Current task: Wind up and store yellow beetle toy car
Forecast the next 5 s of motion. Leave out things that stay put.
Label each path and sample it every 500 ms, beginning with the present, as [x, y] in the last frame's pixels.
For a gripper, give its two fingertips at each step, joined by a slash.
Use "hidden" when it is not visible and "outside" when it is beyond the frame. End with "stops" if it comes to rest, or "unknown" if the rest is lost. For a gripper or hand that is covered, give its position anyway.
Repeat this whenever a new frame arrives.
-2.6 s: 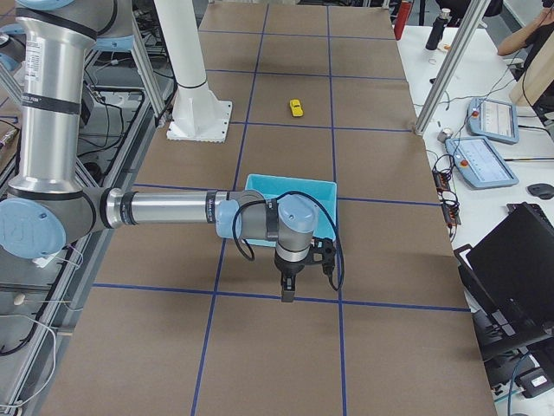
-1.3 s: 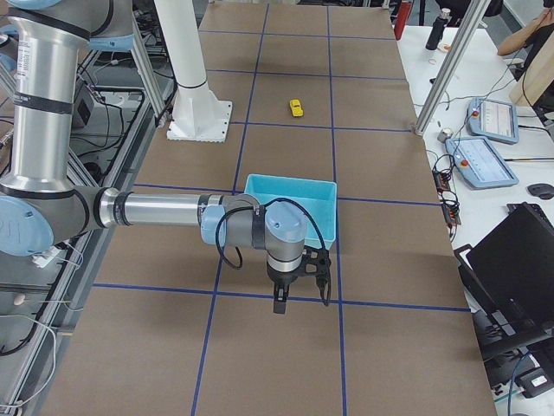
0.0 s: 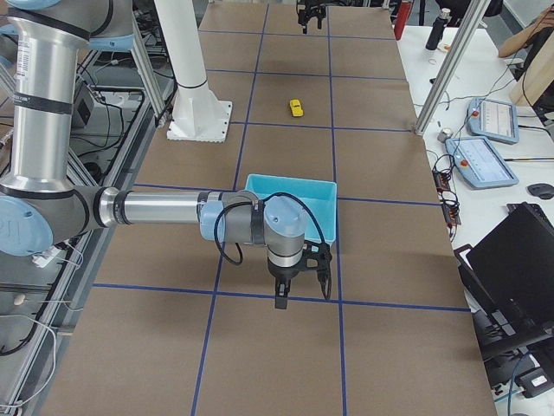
robot's left gripper: [319, 31]/[306, 35] [309, 54]/[293, 58] [304, 71]/[286, 74] [302, 79]/[283, 81] [308, 90]/[289, 92] [309, 97]/[291, 100] [310, 106]/[292, 108] [309, 109]/[291, 110] stops

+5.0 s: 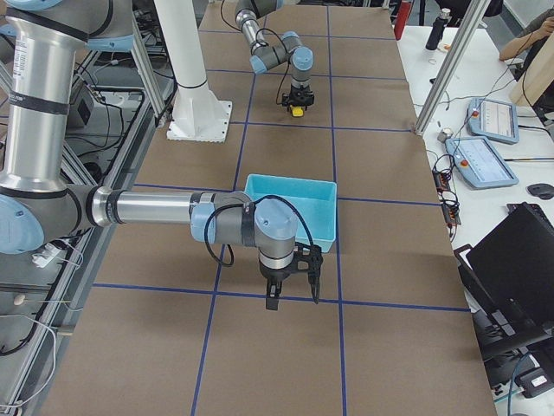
yellow beetle toy car: [296, 107] [297, 107] [297, 106] [296, 93] [295, 80] [293, 72] stops
robot's left gripper: [305, 110]/[289, 111] [303, 111]/[290, 112] [302, 110]/[293, 111] [308, 98]/[298, 98] [304, 82]/[294, 83] [298, 78]/[288, 78] stops

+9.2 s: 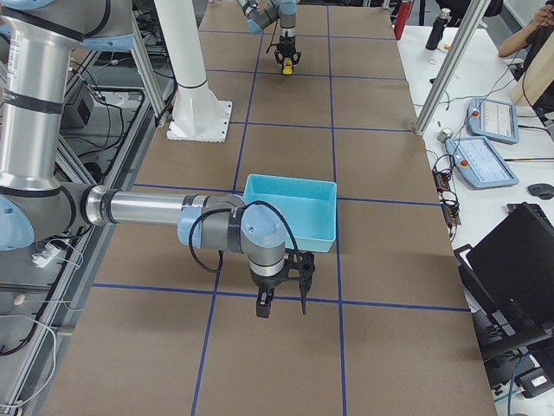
yellow beetle toy car: [287, 66] [286, 73] [285, 79] [282, 98] [277, 126] [272, 154] stops
robot's left gripper: [293, 72]/[284, 71] [293, 72]/[284, 72] [299, 67]/[284, 66] [308, 56]/[292, 56] [316, 42]/[300, 44] [320, 22]/[309, 27] [319, 6]/[311, 12] outside/[310, 2] outside stops
robot's right gripper: [272, 279]/[266, 311] [272, 279]/[266, 311] [272, 279]/[266, 312] [272, 279]/[266, 311] [272, 280]/[266, 312] [273, 281]/[267, 313] [285, 269]/[284, 300] [309, 218]/[320, 244] [297, 157]/[316, 175] [277, 141]/[298, 153] [268, 144]/[289, 153]

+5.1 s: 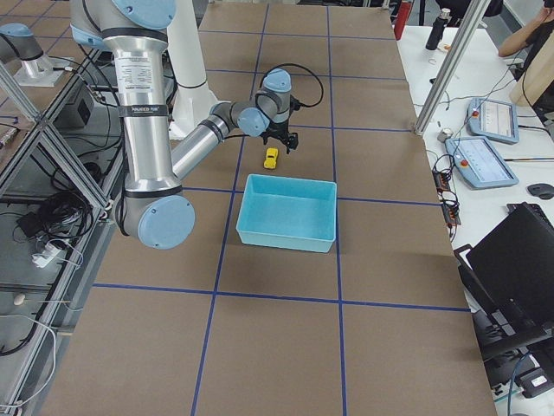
yellow beetle toy car: [271, 158] [271, 158] [271, 158] [271, 158] [271, 158] [271, 158] [272, 158] [284, 155] [296, 153] [292, 181] [287, 211]
robot's right gripper: [267, 144]/[288, 152] [266, 146]/[286, 151] [259, 149]/[279, 152] [259, 151]/[279, 154] [262, 153]/[282, 156] [264, 154]/[283, 157] [264, 154]/[279, 156] [274, 145]/[284, 147] [293, 145]/[305, 147] [283, 183]/[296, 184] [281, 207]/[293, 208]

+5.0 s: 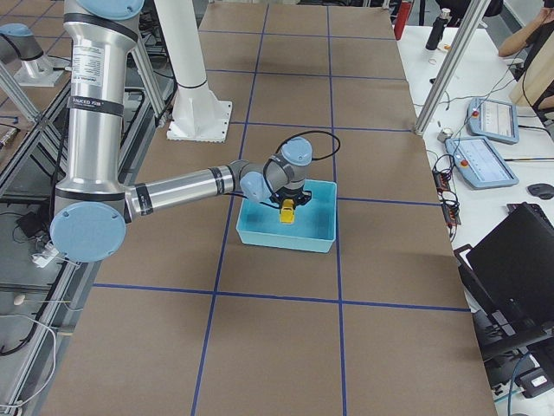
robot's right gripper: [281, 207]/[293, 208] [284, 212]/[295, 212] [281, 212]/[293, 213] [275, 203]/[298, 205] [283, 191]/[308, 200] [315, 187]/[334, 207] [319, 224]/[327, 253] [309, 250]/[311, 281] [304, 253]/[306, 284] stops

